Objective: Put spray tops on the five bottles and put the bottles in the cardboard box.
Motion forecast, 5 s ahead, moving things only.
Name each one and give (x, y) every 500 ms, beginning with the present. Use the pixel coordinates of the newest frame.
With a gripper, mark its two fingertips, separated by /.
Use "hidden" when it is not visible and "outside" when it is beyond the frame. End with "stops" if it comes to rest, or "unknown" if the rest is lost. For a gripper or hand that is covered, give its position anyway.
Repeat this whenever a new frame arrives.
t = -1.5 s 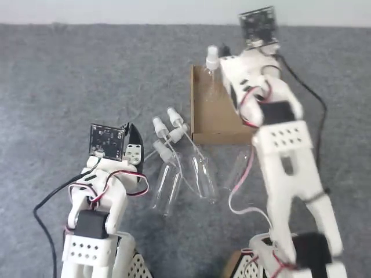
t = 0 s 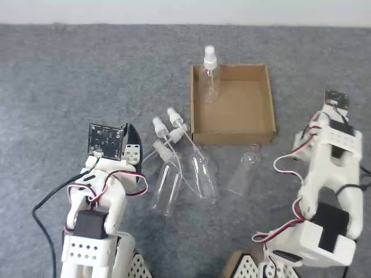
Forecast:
white spray top with tube: (166, 158) (166, 158) (166, 158) (151, 150) (131, 140) (111, 131) hidden hidden (64, 105) hidden hidden
clear plastic bottle: (168, 186) (168, 186) (168, 186) (154, 190) (138, 195) (122, 199) (127, 199) (134, 197) stops
left gripper: (127, 122)/(130, 123) (139, 132)/(145, 132) (151, 143)/(159, 141) (139, 136)/(149, 135) (122, 126)/(132, 125) (104, 116)/(115, 115) (90, 123)/(101, 126) (71, 120)/(81, 124) (55, 105)/(65, 108) (59, 107)/(69, 110) (64, 109)/(74, 113)
right gripper: (300, 145)/(325, 152) (305, 158)/(327, 157) (310, 172)/(330, 162) (311, 175)/(330, 163) stops

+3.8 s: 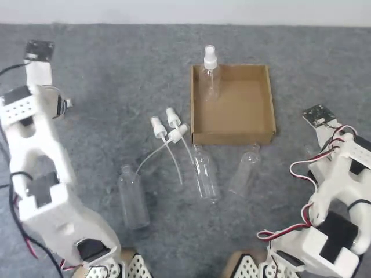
white spray top with tube: (64, 105) hidden hidden hidden hidden hidden (72, 133) (75, 132) (83, 138) (92, 151) (125, 147)
left gripper: (53, 104)/(63, 107) (58, 106)/(67, 109) (62, 108)/(72, 112) (66, 110)/(77, 115) (64, 123)/(75, 129) (65, 127)/(76, 133) (70, 117)/(81, 122) (76, 118)/(87, 123) (84, 126)/(95, 132) (93, 137)/(103, 142) (125, 131)/(136, 134)

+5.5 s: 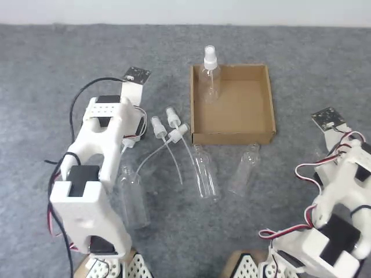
white spray top with tube: (127, 146) (126, 142) hidden hidden hidden hidden hidden (100, 108) (108, 87) (119, 75) (142, 102)
clear plastic bottle: (328, 172) (328, 172) (330, 173) (328, 165) (326, 159) hidden hidden hidden (176, 155) stops
left gripper: (126, 130)/(137, 133) (126, 126)/(137, 129) (116, 125)/(128, 129) (117, 137)/(128, 140) (118, 146)/(129, 149) (118, 146)/(129, 149) (104, 121)/(118, 122) (83, 76)/(103, 72) (85, 55)/(103, 48) (97, 46)/(114, 39) (125, 77)/(140, 71)
right gripper: (317, 178)/(338, 167) (317, 178)/(338, 167) (318, 178)/(340, 167) (316, 170)/(337, 160) (313, 167)/(335, 157) (310, 174)/(333, 166) (293, 152)/(316, 143) (241, 130)/(265, 117) (174, 152)/(197, 136) (160, 157)/(184, 140) (161, 160)/(185, 142)

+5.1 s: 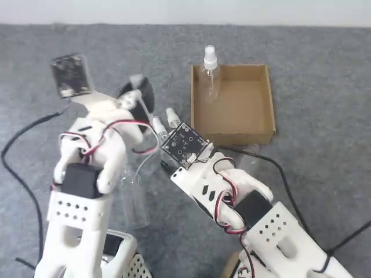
white spray top with tube: (146, 107) (161, 129) (165, 133) (165, 134) (165, 134) (167, 133) (174, 130) (174, 111) (172, 89) (176, 89) (227, 70)
clear plastic bottle: (177, 158) (176, 156) (176, 156) (174, 156) (174, 156) (176, 154) (181, 151) (180, 135) (178, 115) (178, 114) (223, 93)
left gripper: (131, 83)/(146, 77) (147, 104)/(164, 103) (143, 100)/(159, 100) (131, 86)/(142, 86) (133, 82)/(143, 82) (137, 85)/(146, 86) (144, 101)/(152, 101) (158, 118)/(165, 119) (175, 137)/(180, 137) (182, 144)/(186, 144) (183, 143)/(187, 144)
right gripper: (161, 161)/(185, 142) (159, 160)/(180, 136) (157, 157)/(176, 133) (155, 153)/(177, 134) (154, 153)/(176, 134) (157, 151)/(179, 133) (163, 148)/(186, 129) (162, 131)/(188, 114) (160, 111)/(189, 97) (160, 109)/(191, 96) (208, 84)/(238, 77)

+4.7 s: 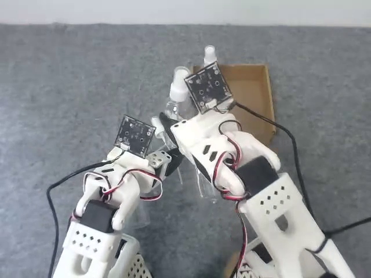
white spray top with tube: (179, 94) (259, 53) (252, 51) (251, 52) (249, 53) (249, 53) (250, 53) (253, 53) hidden hidden hidden
clear plastic bottle: (179, 119) (253, 75) (248, 72) (246, 73) (245, 74) (245, 74) (245, 74) (248, 75) hidden hidden (251, 78)
right gripper: (161, 113)/(192, 100) (239, 65)/(268, 63) (237, 63)/(261, 61) (236, 63)/(260, 61) (234, 63)/(258, 62) (234, 63)/(258, 62) (235, 63)/(259, 62) (237, 62)/(262, 62) (240, 61)/(266, 61) (243, 65)/(269, 64) (246, 68)/(272, 67)

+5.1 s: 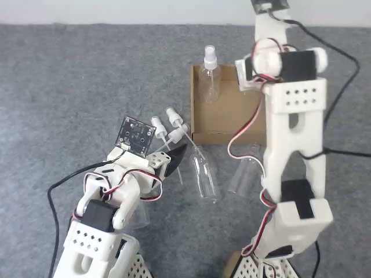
white spray top with tube: (163, 138) (163, 138) (163, 138) (163, 138) (163, 138) (161, 138) (154, 136) (147, 122) (134, 117) (118, 151) (117, 153)
clear plastic bottle: (245, 171) (245, 171) (245, 171) hidden (308, 166) (338, 157) (338, 159) (338, 159) (340, 159) hidden hidden
left gripper: (183, 143)/(188, 144) (176, 137)/(181, 137) (173, 135)/(178, 134) (154, 130)/(164, 130) (134, 122)/(150, 122) (143, 121)/(157, 121) (150, 119)/(161, 120) (145, 100)/(157, 101) (135, 87)/(147, 88) (119, 109)/(130, 109) (119, 113)/(131, 114)
right gripper: (247, 68)/(272, 67) (244, 121)/(268, 119) (239, 170)/(262, 168) (260, 174)/(282, 174) (301, 169)/(323, 171) (328, 164)/(350, 164) (327, 168)/(350, 164) (327, 168)/(350, 164) (327, 164)/(350, 159) (319, 146)/(342, 139) (318, 152)/(341, 145)

